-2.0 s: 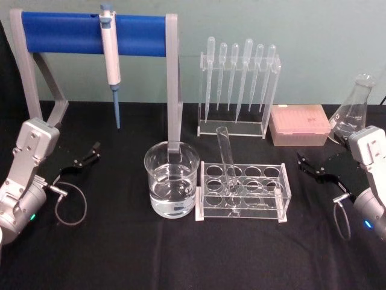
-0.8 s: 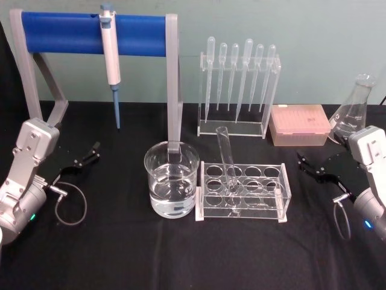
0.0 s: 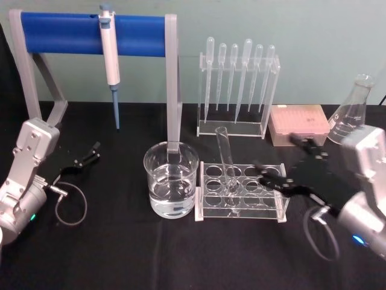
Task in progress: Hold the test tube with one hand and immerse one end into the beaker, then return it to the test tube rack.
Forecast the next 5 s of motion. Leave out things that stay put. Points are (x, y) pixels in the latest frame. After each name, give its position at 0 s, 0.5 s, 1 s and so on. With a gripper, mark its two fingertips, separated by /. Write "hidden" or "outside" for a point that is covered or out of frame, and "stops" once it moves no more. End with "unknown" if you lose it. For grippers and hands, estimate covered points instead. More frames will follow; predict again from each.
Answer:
clear glass test tube: (229, 170) (229, 170) (229, 170) (231, 158) (233, 143) (236, 130) (237, 126) stops
robot's right gripper: (262, 166)/(296, 140) (214, 170)/(240, 141) (209, 165)/(230, 142) (214, 158)/(224, 147) (219, 141)/(225, 135) (226, 110)/(233, 104) stops

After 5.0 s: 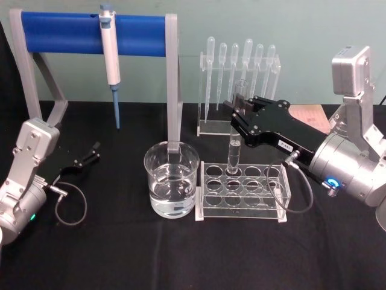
clear glass test tube: (236, 127) (236, 127) (236, 127) (236, 127) (236, 127) (236, 127) (236, 127) (235, 122) (233, 115) (198, 105) (173, 132)
robot's right gripper: (227, 109)/(234, 103) (227, 109)/(234, 103) (227, 109)/(234, 103) (227, 109)/(234, 103) (227, 109)/(234, 103) (227, 109)/(234, 103) (227, 109)/(234, 103) (227, 109)/(234, 103) (228, 103)/(236, 97) (182, 78)/(189, 72) (157, 112)/(163, 106)

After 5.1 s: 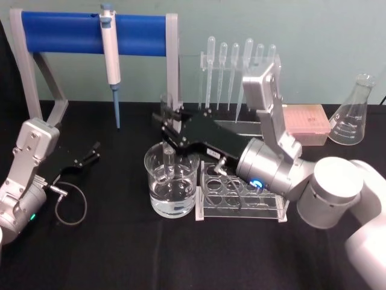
clear glass test tube: (168, 138) (172, 152) (174, 156) stops
robot's right gripper: (156, 120)/(162, 113) (161, 139)/(167, 133) (162, 140)/(169, 134) (164, 142)/(170, 136) stops

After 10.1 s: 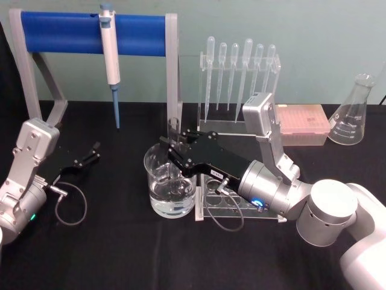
clear glass test tube: (174, 158) (174, 158) (174, 158) (174, 158) (173, 146) (180, 112) (205, 109) (238, 131) (237, 147) (235, 160) (230, 169)
robot's right gripper: (163, 144)/(169, 137) (163, 144)/(169, 137) (163, 144)/(169, 137) (163, 144)/(169, 137) (161, 137)/(168, 131) (162, 92)/(169, 84) (211, 78)/(219, 71) (228, 113)/(236, 106) (228, 130)/(235, 124) (226, 144)/(233, 138) (219, 154)/(226, 147)

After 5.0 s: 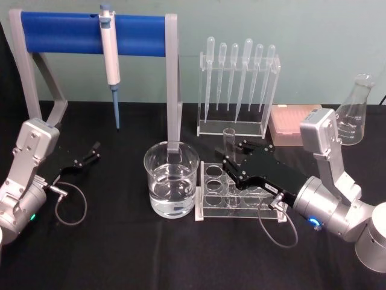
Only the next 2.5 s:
robot's right gripper: (219, 154)/(226, 147) (221, 163)/(242, 144) (283, 170)/(317, 152) (310, 158)/(347, 150) (293, 165)/(328, 153) (294, 164)/(329, 153)

